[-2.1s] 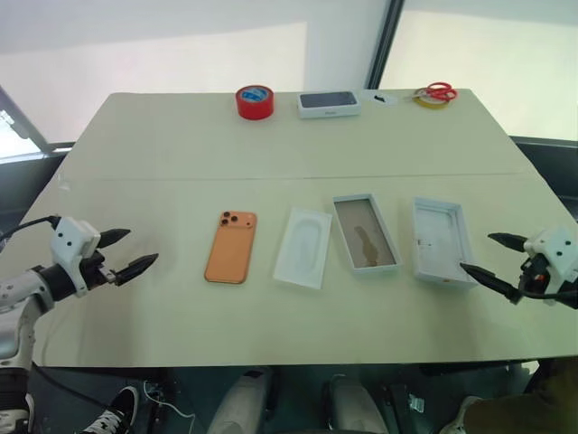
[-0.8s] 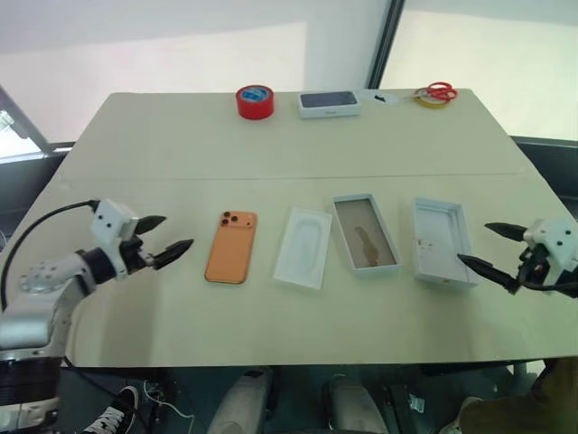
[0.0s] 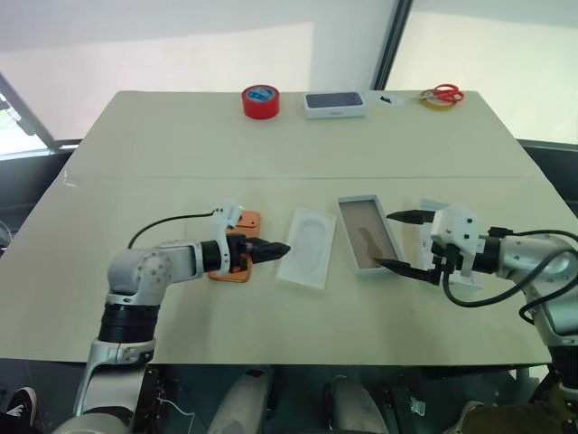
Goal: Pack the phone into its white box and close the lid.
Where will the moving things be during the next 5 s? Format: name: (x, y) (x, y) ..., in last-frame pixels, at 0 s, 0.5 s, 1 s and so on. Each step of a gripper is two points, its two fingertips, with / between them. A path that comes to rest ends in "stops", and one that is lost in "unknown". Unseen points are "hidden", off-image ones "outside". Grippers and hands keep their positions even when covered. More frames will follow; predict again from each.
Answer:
white insert tray: (307, 248) (309, 248) (312, 241) (303, 223) (305, 204) (315, 207) (327, 220) (326, 231) (327, 231) (323, 231) (321, 231)
white box base with brown interior: (370, 235) (372, 236) (370, 235) (371, 235) (348, 233) (329, 233) (327, 234) (326, 234) (327, 234) (323, 234) (321, 234)
left gripper: (291, 247)/(285, 251) (309, 246)/(301, 251) (297, 240)/(294, 241) (288, 222)/(286, 225) (289, 206)/(287, 209) (298, 210)/(296, 213) (313, 219)/(311, 222) (300, 218)/(301, 224) (224, 214)/(237, 222) (212, 235)/(205, 241) (231, 242)/(223, 248)
right gripper: (386, 216)/(372, 259) (383, 212)/(368, 255) (378, 219)/(366, 261) (371, 265)/(373, 283) (347, 260)/(341, 273) (342, 237)/(334, 271) (381, 222)/(374, 250) (362, 213)/(355, 234) (302, 222)/(302, 224) (254, 240)/(254, 243) (252, 243)/(252, 246)

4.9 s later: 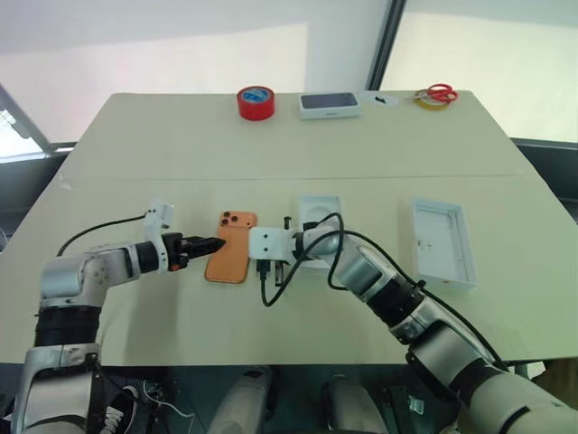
orange phone: (232, 246) (234, 241) (233, 237) (232, 232) (237, 226) (236, 217) (243, 205) (257, 206) (268, 218) (276, 223) (283, 227)
white insert tray: (321, 231) (321, 231) (318, 232) (320, 232) (321, 231) (317, 231) (297, 231) (277, 231) (277, 231) (281, 231) (285, 231)
white box base with brown interior: (321, 234) (321, 234) (318, 235) (320, 234) (321, 234) (317, 234) (297, 233) (277, 233) (277, 233) (281, 233) (285, 233)
left gripper: (226, 241)/(218, 248) (250, 244)/(242, 250) (243, 246)/(239, 250) (241, 240)/(238, 243) (247, 234)/(244, 237) (246, 225)/(243, 228) (253, 213)/(250, 217) (267, 214)/(264, 218) (277, 226)/(274, 230) (275, 229)/(272, 232) (269, 230)/(267, 233)
right gripper: (252, 243)/(252, 246) (253, 243)/(253, 246) (251, 243)/(251, 246) (274, 237)/(273, 268) (307, 254)/(307, 274) (313, 260)/(314, 273) (295, 257)/(294, 272) (288, 239)/(285, 271) (325, 217)/(320, 253) (321, 221)/(317, 247) (315, 227)/(313, 240)

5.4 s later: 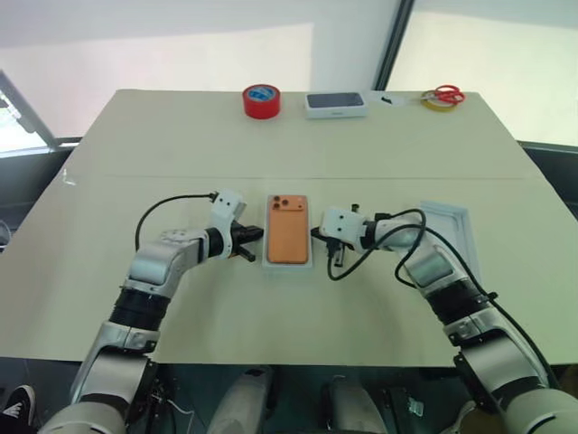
orange phone: (288, 230) (338, 235) (367, 242) (367, 242) (364, 242) (362, 240) (358, 238) (354, 237) stops
white insert tray: (288, 231) (338, 236) (367, 243) (368, 243) (365, 242) (363, 241) (359, 239) (355, 239) stops
white box base with brown interior: (288, 233) (338, 239) (367, 246) (368, 246) (365, 245) (363, 244) (359, 242) (355, 241) stops
white box lid with phone picture: (449, 247) (465, 254) (467, 255) (467, 256) (467, 254) (467, 251) (460, 241) (436, 211) (392, 175) (309, 193) (302, 225)
left gripper: (265, 231)/(264, 234) (314, 234)/(312, 236) (341, 242)/(340, 243) (305, 222)/(319, 237) (279, 214)/(293, 237) (262, 217)/(272, 249) (254, 221)/(261, 253) (260, 230)/(263, 246) (266, 233)/(266, 236) (275, 226)/(275, 229) (290, 237)/(290, 239)
right gripper: (311, 231)/(311, 234) (363, 237)/(363, 240) (391, 242)/(391, 244) (426, 236)/(414, 266) (431, 246)/(424, 272) (423, 257)/(427, 270) (415, 259)/(422, 263) (403, 225)/(407, 228) (373, 187)/(375, 190) (299, 204)/(301, 207) (291, 222)/(294, 225)

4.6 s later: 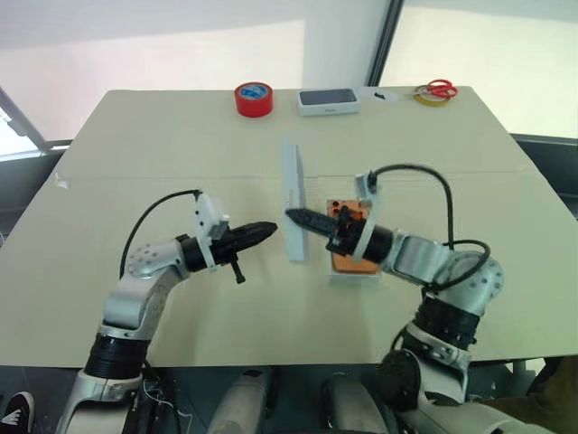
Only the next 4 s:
white box lid with phone picture: (294, 201) (303, 231) (324, 232) (346, 235) (355, 236) (361, 237) (362, 237) (361, 239) (357, 241)
left gripper: (277, 225)/(277, 228) (293, 240)/(293, 242) (315, 238)/(315, 241) (338, 234)/(338, 236) (321, 237)/(321, 239) (329, 235)/(329, 237) (332, 225)/(332, 227) (325, 208)/(333, 219) (304, 199)/(325, 225)
right gripper: (285, 212)/(288, 214) (293, 225)/(295, 228) (330, 222)/(334, 226) (371, 220)/(376, 225) (387, 217)/(390, 220) (387, 225)/(389, 228) (392, 212)/(393, 215) (385, 208)/(378, 220) (382, 214)/(359, 243)

